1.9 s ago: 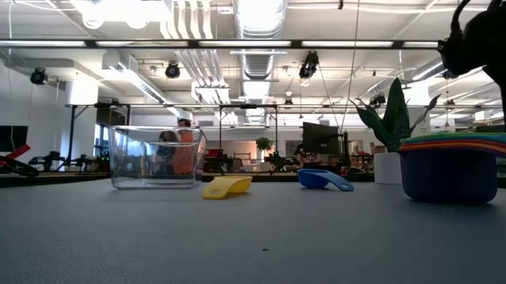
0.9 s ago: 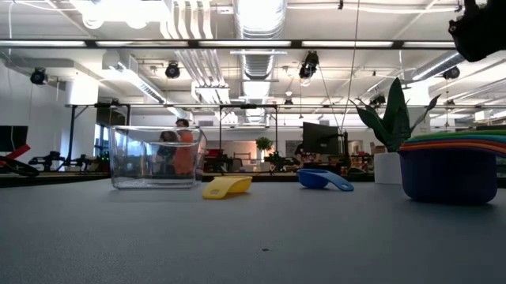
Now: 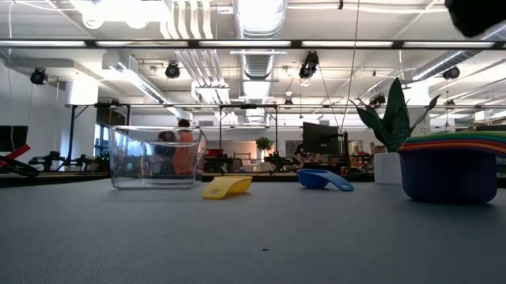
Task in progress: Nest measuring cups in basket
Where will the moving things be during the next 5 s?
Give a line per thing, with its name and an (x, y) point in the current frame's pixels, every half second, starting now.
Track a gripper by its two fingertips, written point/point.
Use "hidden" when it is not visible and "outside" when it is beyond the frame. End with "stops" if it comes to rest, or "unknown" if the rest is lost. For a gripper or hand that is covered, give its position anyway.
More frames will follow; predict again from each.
blue measuring cup: (323, 179) (323, 179) (323, 179) (323, 179) (323, 179) (323, 179) (321, 179) (319, 179) (330, 142) (341, 105) (363, 75)
robot's right gripper: outside (398, 49)/(398, 49) (342, 89)/(342, 89) (331, 118)/(343, 119) (317, 162)/(341, 157) (308, 172)/(331, 168) (311, 185)/(331, 180) (313, 184)/(326, 181) (305, 171)/(319, 169) (315, 117)/(330, 119) (359, 73)/(380, 80)

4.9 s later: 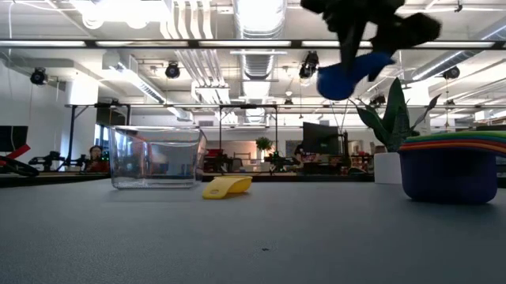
blue measuring cup: (350, 76) (415, 73) (445, 93) (451, 126) (454, 139) stops
robot's right gripper: (345, 76)/(364, 83) (428, 71)/(456, 75) (458, 100)/(487, 100) (468, 113)/(501, 110) (463, 111)/(504, 108) (385, 84)/(409, 90) (291, 72)/(310, 83) (231, 102)/(251, 113) (212, 141)/(234, 152) (203, 153)/(228, 159) (210, 167)/(236, 169)

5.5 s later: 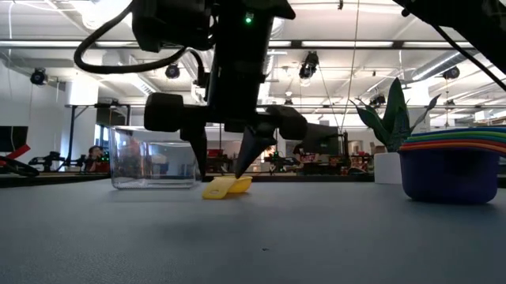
yellow measuring cup: (228, 187) (230, 187) (245, 185) (243, 185) (240, 185) (245, 173) (262, 124) (312, 96) (379, 94) (445, 92) (458, 99)
robot's right gripper: (210, 175)/(238, 177) (221, 179)/(248, 180) (237, 183)/(263, 181) (239, 192)/(259, 191) (239, 193)/(258, 191) (241, 185)/(259, 184) (260, 128)/(278, 128) (313, 56)/(334, 60) (419, 30)/(450, 34) outside (490, 96)/outside

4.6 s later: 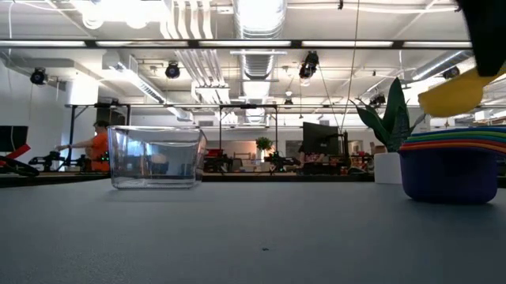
yellow measuring cup: (459, 92) (457, 101) (456, 111) (456, 122) (457, 132) stops
robot's right gripper: (500, 81)/outside (491, 99)/outside (486, 118)/outside (471, 118)/outside (456, 97)/(489, 97) (444, 123)/(445, 123) (478, 137)/(479, 137) outside (504, 114)/(504, 114) (408, 49)/(409, 50) (361, 34)/(362, 34)

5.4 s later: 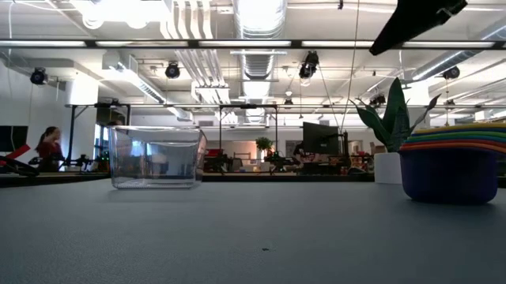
robot's left gripper: outside outside (286, 9)/(286, 9) (292, 21)/(292, 21) (352, 36)/(352, 36) (388, 79)/(388, 86) (423, 97)/(421, 114) (424, 95)/(421, 114) (434, 89)/(432, 117) (441, 123)/(434, 155) (435, 135)/(427, 164)
robot's right gripper: (373, 56)/(373, 56) (365, 35)/(365, 35) (368, 10)/(368, 10) (384, 4)/(384, 5) outside outside outside outside outside outside outside

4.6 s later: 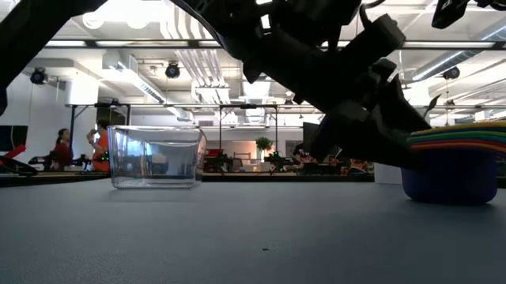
blue measuring cup: (454, 139) (454, 139) (454, 139) (454, 139) (454, 139) (454, 137) (453, 133) (450, 121) (436, 107) (403, 95) (373, 87)
yellow measuring cup: (457, 132) (457, 132) (457, 132) (457, 132) (457, 131) (458, 130) (456, 126) (453, 114) (440, 100) (407, 90) (377, 81)
stack of nested purple, red, orange and green measuring cups: (451, 168) (451, 168) (451, 168) (451, 168) (450, 168) (448, 167) (445, 165) (440, 151) (423, 136) (389, 125) (358, 116)
robot's left gripper: (433, 132)/(425, 163) (439, 133)/(430, 163) (442, 125)/(432, 156) (446, 137)/(437, 165) (451, 145)/(447, 165) (451, 148)/(449, 159) (447, 139)/(446, 148) (442, 126)/(441, 135) (417, 115)/(415, 122) (381, 101)/(377, 106) (347, 93)/(342, 96)

